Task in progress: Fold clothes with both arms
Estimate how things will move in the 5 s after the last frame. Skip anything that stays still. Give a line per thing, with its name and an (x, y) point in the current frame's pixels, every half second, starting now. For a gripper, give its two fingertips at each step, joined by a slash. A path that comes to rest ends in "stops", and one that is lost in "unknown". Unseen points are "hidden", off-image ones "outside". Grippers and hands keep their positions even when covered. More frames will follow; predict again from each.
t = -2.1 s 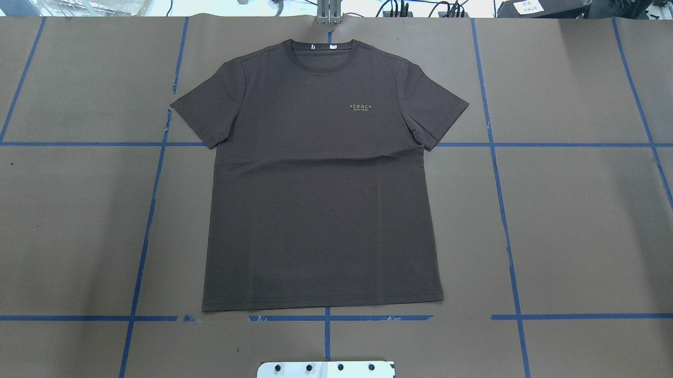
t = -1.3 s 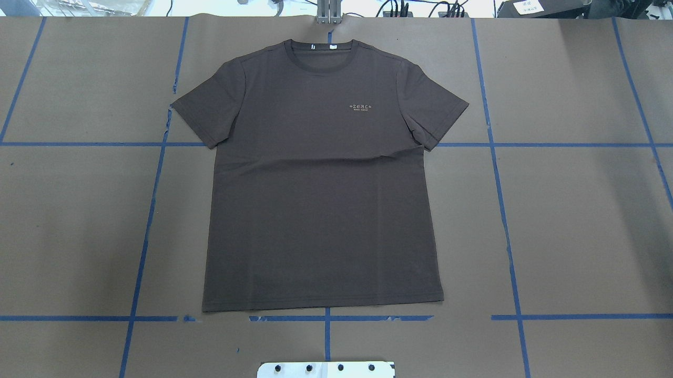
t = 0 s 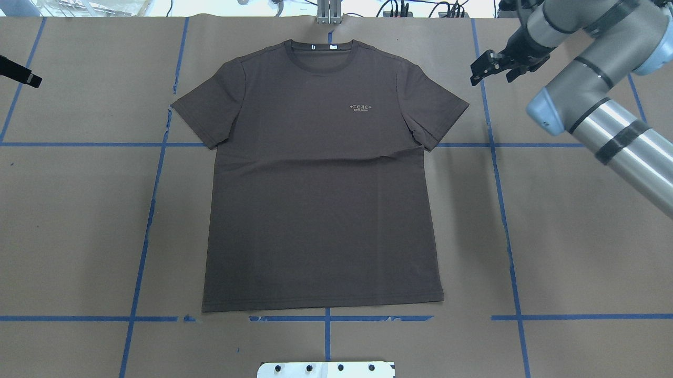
robot's left gripper: (2, 68)/(38, 83) (4, 66)/(41, 80) (5, 65)/(42, 78) (5, 63)/(42, 77) (5, 62)/(42, 76) (5, 62)/(42, 76) (5, 61)/(43, 75) (6, 61)/(43, 75) (7, 59)/(44, 73) (9, 56)/(47, 69) (12, 53)/(50, 65)
robot's right gripper: (473, 83)/(506, 80) (449, 99)/(481, 96) (449, 105)/(477, 102) (447, 104)/(474, 102) (449, 108)/(472, 106) (451, 108)/(466, 107) (448, 100)/(449, 100) (410, 84)/(411, 83) (377, 97)/(378, 96) (370, 100)/(371, 100) (365, 97)/(368, 97)

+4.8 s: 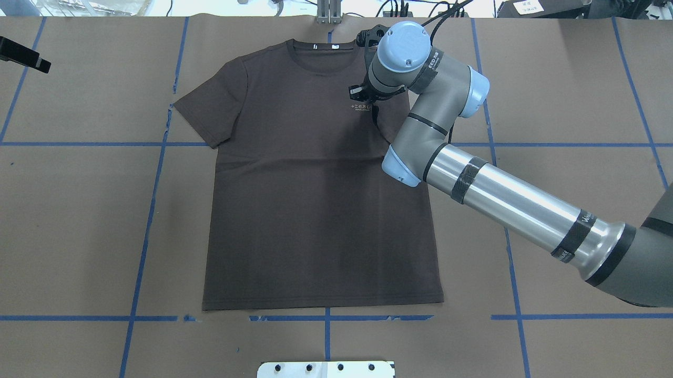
robot's left gripper: (10, 55)/(49, 67) (16, 54)/(54, 66) (66, 65)/(104, 71) (116, 97)/(153, 96) (150, 96)/(183, 91) (163, 96)/(195, 91) (169, 101)/(200, 97) (170, 102)/(197, 98) (180, 101)/(190, 99) (190, 95)/(191, 95) (221, 80)/(222, 80)
robot's right gripper: (369, 99)/(370, 99) (357, 95)/(370, 93) (367, 57)/(403, 58) (450, 53)/(489, 53) (465, 82)/(503, 79) (460, 86)/(499, 83) (457, 85)/(495, 84) (451, 85)/(490, 85) stops

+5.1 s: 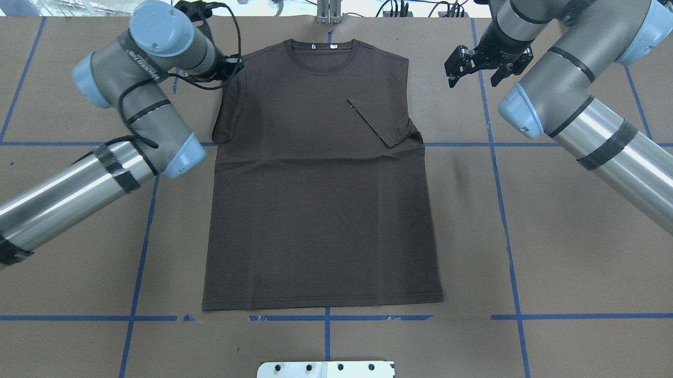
robot's left gripper: (226, 79)/(227, 79) (271, 85)/(272, 85) (279, 85)/(280, 84) (271, 87)/(300, 76) (242, 113)/(279, 103) (199, 135)/(241, 129) (196, 137)/(238, 132) stops
robot's right gripper: (451, 85)/(490, 84) (451, 86)/(490, 85) (450, 89)/(489, 87) (450, 97)/(489, 95) (445, 155)/(486, 156) (433, 239)/(475, 246) (421, 284)/(462, 289) (417, 292)/(457, 296) (415, 291)/(455, 295) (420, 291)/(457, 295) (425, 293)/(449, 296)

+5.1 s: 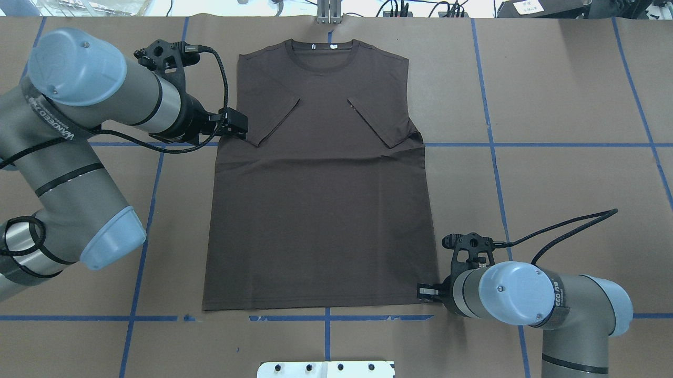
robot's left gripper: (200, 140)/(243, 134) (201, 140)/(243, 135) (207, 160)/(249, 153) (210, 237)/(251, 221) (192, 285)/(232, 268) (188, 304)/(227, 286) (189, 308)/(226, 292) (195, 307)/(222, 295) (205, 304)/(215, 300) (211, 302)/(212, 302) (212, 316)/(214, 316)
robot's right gripper: (427, 294)/(447, 296) (435, 294)/(440, 295) (439, 292)/(440, 292) (437, 287)/(438, 287) (436, 287)/(436, 287) (435, 285)/(436, 285) (436, 284)/(437, 284) (440, 281)/(440, 281) (441, 279)/(441, 279) (444, 281)/(445, 281) (460, 298)/(461, 298)

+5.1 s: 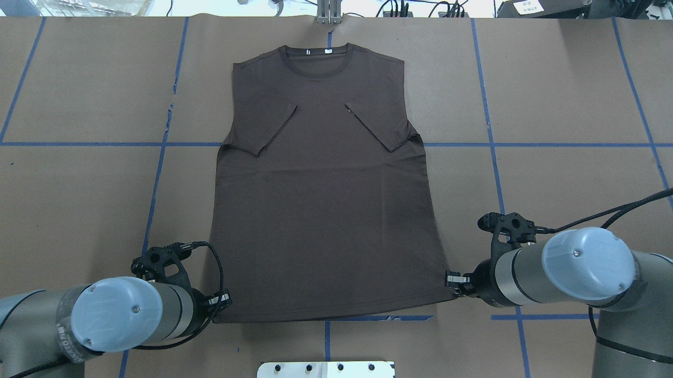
dark brown T-shirt: (325, 191) (337, 241) (334, 236) (333, 204) (330, 179) (328, 169) (327, 164) stops
robot's left gripper: (213, 320)/(214, 319) (216, 358)/(218, 357) (233, 349)/(235, 348) (219, 251)/(220, 251) (219, 162)/(220, 162) (219, 126)/(220, 125) (220, 114)/(221, 114) (223, 108)/(224, 107) (222, 105)/(224, 105) (226, 103)/(227, 102) (230, 101)/(230, 101)
robot's right gripper: (463, 302)/(464, 302) (491, 352)/(491, 352) (466, 313)/(466, 313) (453, 208)/(453, 208) (444, 152)/(444, 153) (439, 121)/(439, 121) (427, 103)/(427, 103) (425, 94)/(426, 94) (427, 94)/(428, 94) (425, 94)/(426, 94) (420, 97)/(421, 98)

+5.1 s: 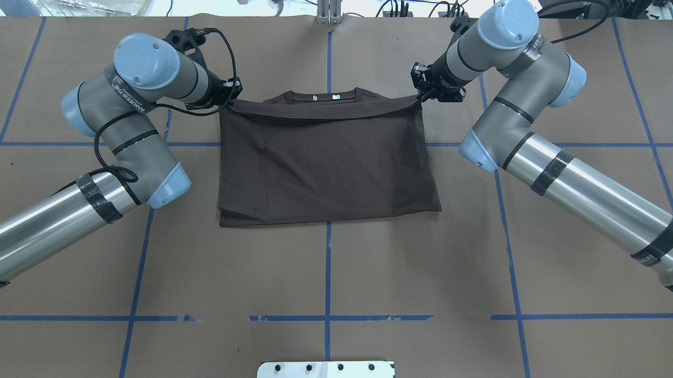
dark brown T-shirt: (327, 160) (327, 160) (327, 160) (327, 160) (327, 160) (335, 169) (360, 207) (381, 245) (384, 254) stops
robot's left gripper: (229, 102)/(230, 101) (215, 99)/(239, 90) (212, 96)/(246, 83) (215, 93)/(250, 80) (214, 93)/(249, 80) (218, 92)/(253, 78) (236, 98)/(272, 84) (254, 97)/(294, 83) (251, 74)/(291, 69) (241, 50)/(282, 45) (229, 48)/(271, 42)
robot's right gripper: (419, 97)/(422, 98) (406, 94)/(432, 108) (412, 155)/(445, 169) (420, 204)/(452, 214) (426, 208)/(439, 212) (438, 223)/(439, 224) (460, 305)/(461, 305) (457, 357)/(458, 357) (446, 361)/(448, 361) (426, 354)/(452, 353) (421, 333)/(461, 334)

